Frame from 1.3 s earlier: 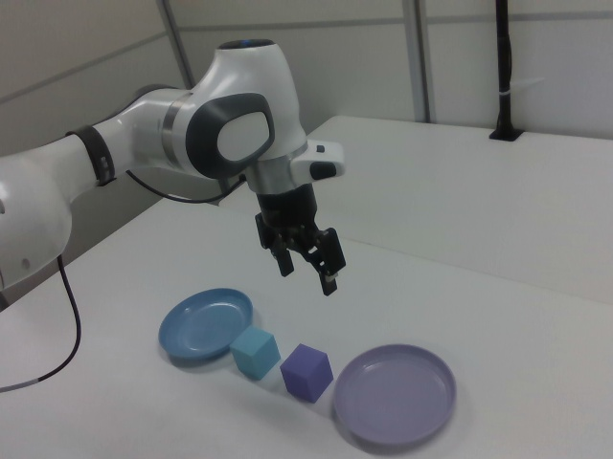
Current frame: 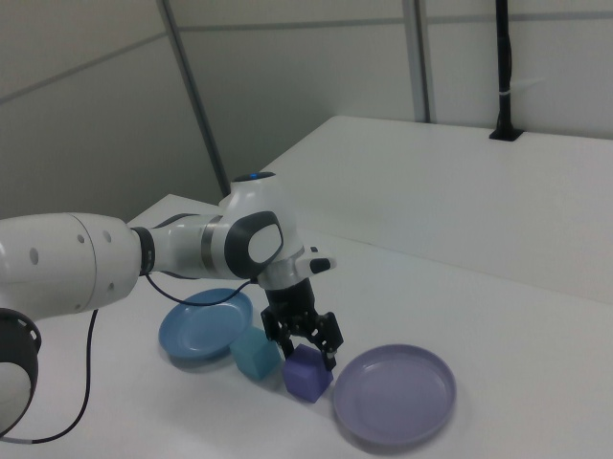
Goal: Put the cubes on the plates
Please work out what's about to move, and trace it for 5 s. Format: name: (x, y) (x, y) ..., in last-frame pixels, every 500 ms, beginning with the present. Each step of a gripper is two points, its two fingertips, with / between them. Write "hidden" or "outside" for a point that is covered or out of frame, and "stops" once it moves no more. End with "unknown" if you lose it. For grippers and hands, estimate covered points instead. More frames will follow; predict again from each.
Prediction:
purple cube: (307, 373) (340, 377) (373, 382) (402, 385) (415, 385) stops
light blue cube: (255, 352) (255, 352) (255, 352) (255, 352) (255, 352) (255, 352) (255, 352) (249, 346) (221, 317) (216, 315) (219, 321)
gripper: (331, 368)/(293, 361) (322, 372)/(298, 366) (360, 352)/(336, 343) (404, 373)/(371, 357) (341, 345)/(303, 334) (257, 333)/(219, 329) (267, 343)/(231, 337) (262, 357)/(234, 352) (244, 318)/(220, 315) (212, 321)/(192, 320) (226, 292)/(193, 287)

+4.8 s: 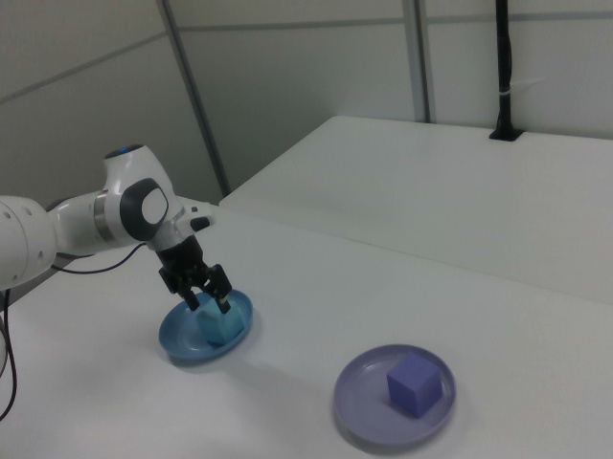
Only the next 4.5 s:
gripper: (226, 311)/(198, 308) (215, 279)/(184, 273) (247, 280)/(216, 268) (251, 268)/(219, 255) (249, 268)/(215, 255) (249, 272)/(215, 260) (233, 264)/(198, 253) (235, 265)/(199, 254) (231, 264)/(196, 254) (218, 262)/(182, 251)

